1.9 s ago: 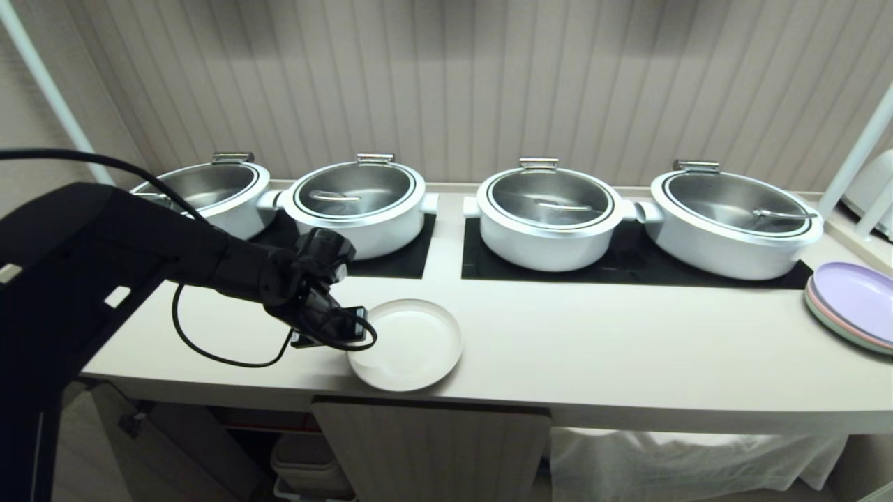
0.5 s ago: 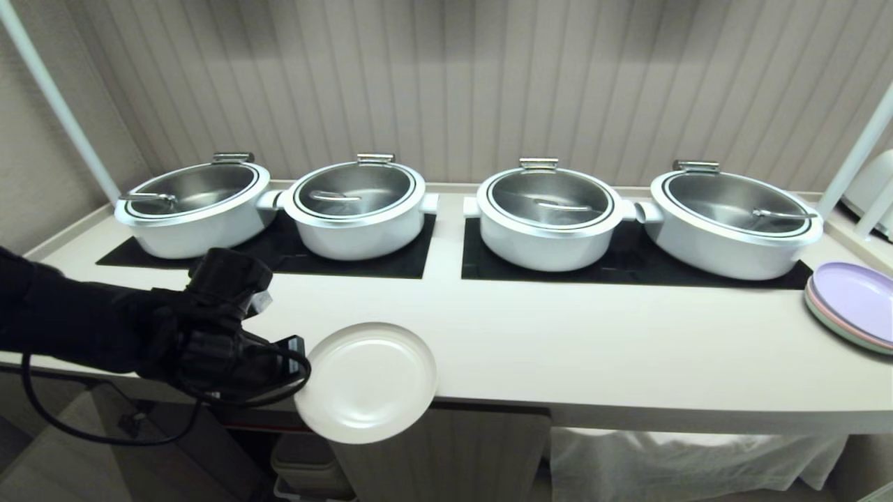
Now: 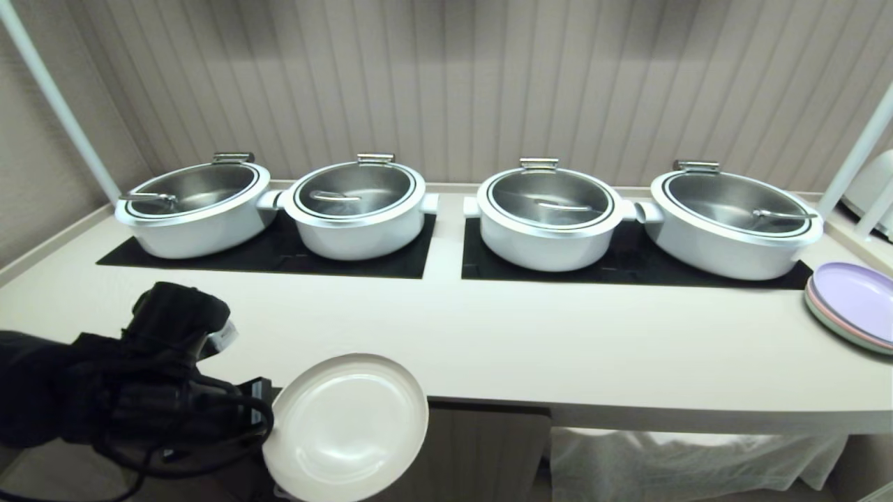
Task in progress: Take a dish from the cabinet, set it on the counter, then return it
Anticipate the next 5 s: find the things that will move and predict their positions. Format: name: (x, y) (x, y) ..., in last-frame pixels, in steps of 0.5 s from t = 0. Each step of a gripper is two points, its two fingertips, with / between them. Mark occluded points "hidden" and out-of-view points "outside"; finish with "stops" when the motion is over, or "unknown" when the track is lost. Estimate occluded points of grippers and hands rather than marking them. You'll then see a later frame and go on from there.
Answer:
white plate: (345, 430) (331, 482) (333, 501) stops
robot's left gripper: (263, 422)/(267, 420) (238, 483)/(242, 482) outside outside outside outside outside outside stops

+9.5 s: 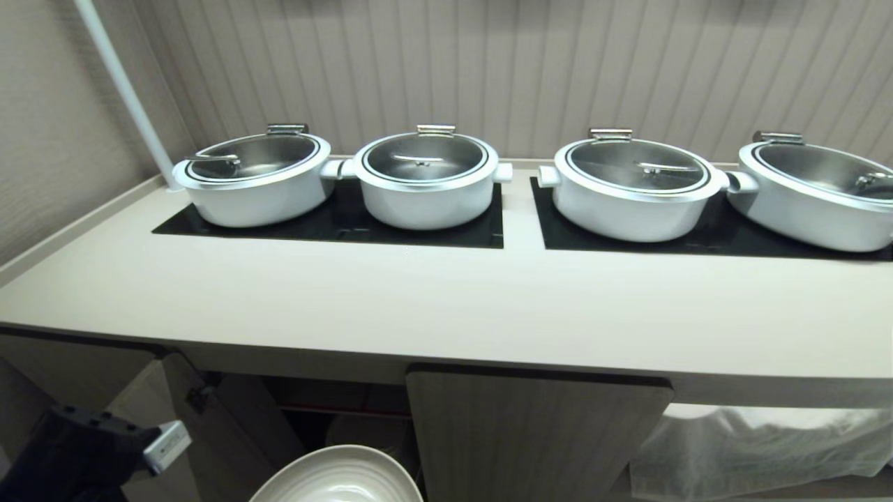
white plate: (329, 501) (330, 501) (331, 501) (331, 501) (331, 501) (331, 501) (330, 501) (329, 501) (326, 501) (312, 501) (289, 496)

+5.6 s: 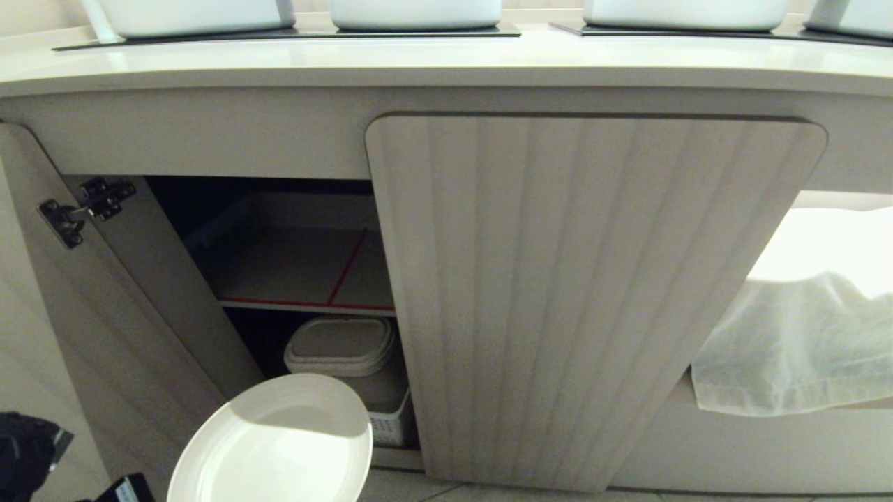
white plate: (269, 464) (275, 419) (282, 379) (301, 347) (318, 318) (326, 311) (334, 304) (334, 288) (333, 274) (334, 268) (336, 262)
robot's left gripper: outside (181, 457)/(184, 454) (198, 417)/(201, 414) (227, 382)/(230, 379) (249, 347)/(252, 345) (264, 339)/(266, 336) (272, 333)/(274, 331) (282, 310)/(284, 308) (274, 302)/(276, 300) (279, 294)/(281, 292) (283, 285)/(284, 283)

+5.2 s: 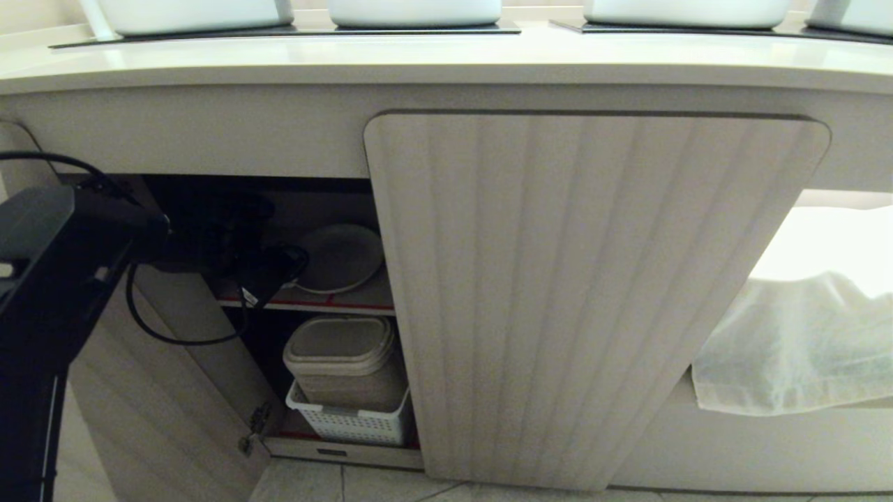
robot's left gripper: (284, 282)/(286, 280) (285, 284)/(287, 282) (285, 285)/(287, 283) (284, 285)/(286, 283) (283, 285)/(285, 283) (282, 286)/(284, 284) (285, 286)/(287, 284) (287, 285)/(288, 283) (287, 285)/(289, 283) (278, 294)/(296, 273) (270, 301)/(298, 268)

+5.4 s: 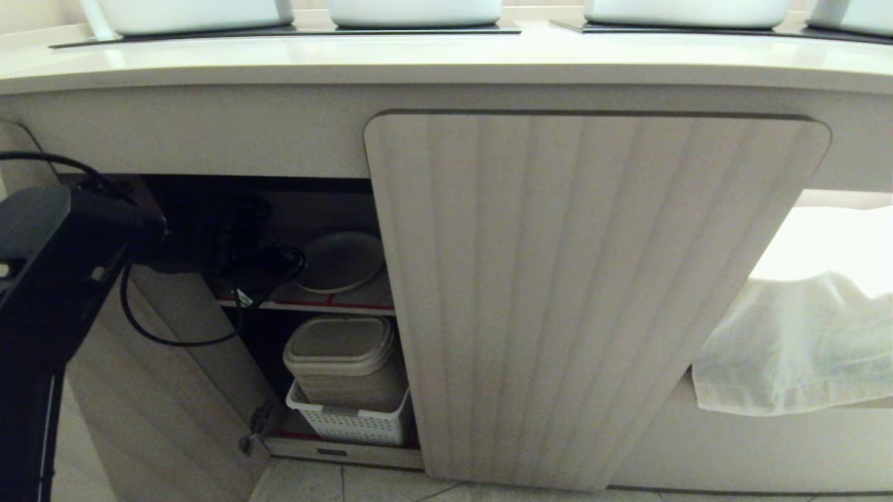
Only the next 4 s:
robot's left gripper: (262, 302)/(295, 265) (255, 298)/(292, 262) (246, 293)/(289, 259) (236, 287)/(285, 258) (228, 280)/(281, 258) (227, 279)/(282, 259) (247, 272)/(262, 267) (251, 278)/(253, 278) (242, 288)/(244, 287)

